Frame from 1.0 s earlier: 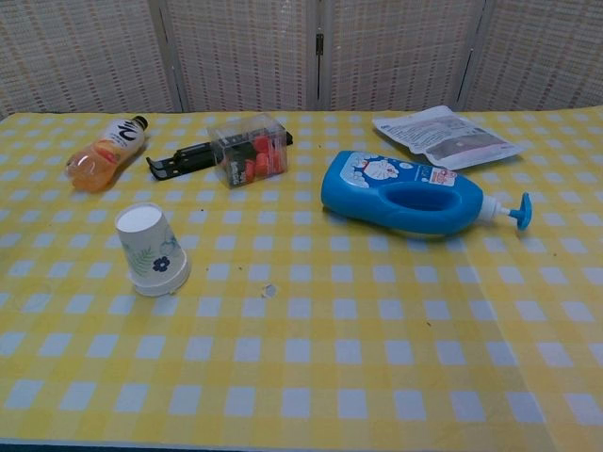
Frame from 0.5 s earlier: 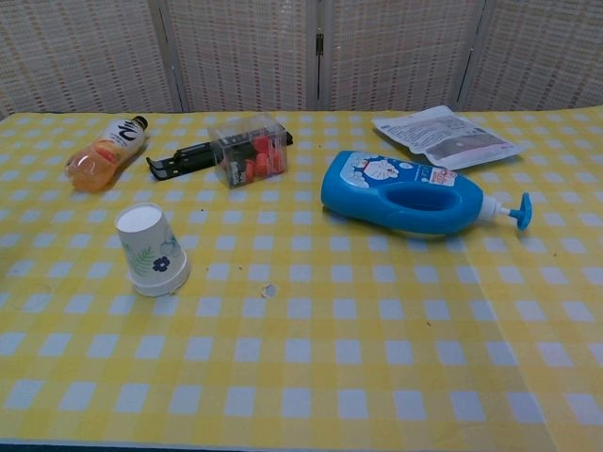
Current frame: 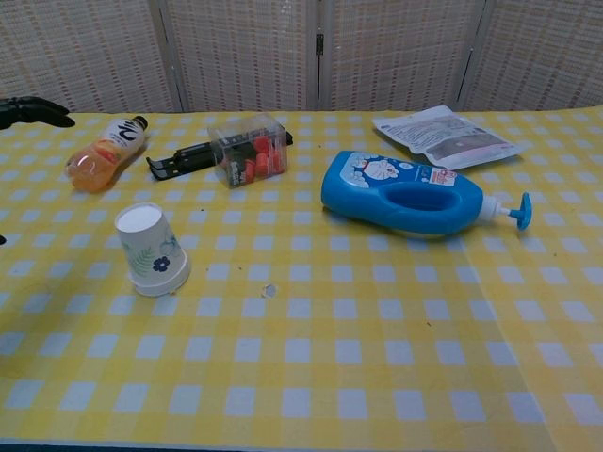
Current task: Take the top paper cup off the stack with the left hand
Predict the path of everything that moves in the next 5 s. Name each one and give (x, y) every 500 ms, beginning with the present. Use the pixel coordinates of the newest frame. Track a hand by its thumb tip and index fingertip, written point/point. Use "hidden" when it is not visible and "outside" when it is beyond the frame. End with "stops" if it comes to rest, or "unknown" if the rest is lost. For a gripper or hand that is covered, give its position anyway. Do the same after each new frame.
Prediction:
white floral paper cup: (152, 247) (152, 247) (152, 247) (152, 247) (152, 246) (150, 238) (113, 172) (79, 194) (87, 237) (98, 250) (100, 253)
left robot hand: (4, 240)/(73, 123) (98, 234)/(164, 169) (126, 246)/(181, 199) (125, 240)/(174, 205) (123, 235)/(166, 207) (122, 229)/(162, 201) (75, 161)/(120, 128) (44, 185)/(89, 153) (57, 231)/(99, 200) (69, 241)/(113, 207) (41, 211)/(81, 162)

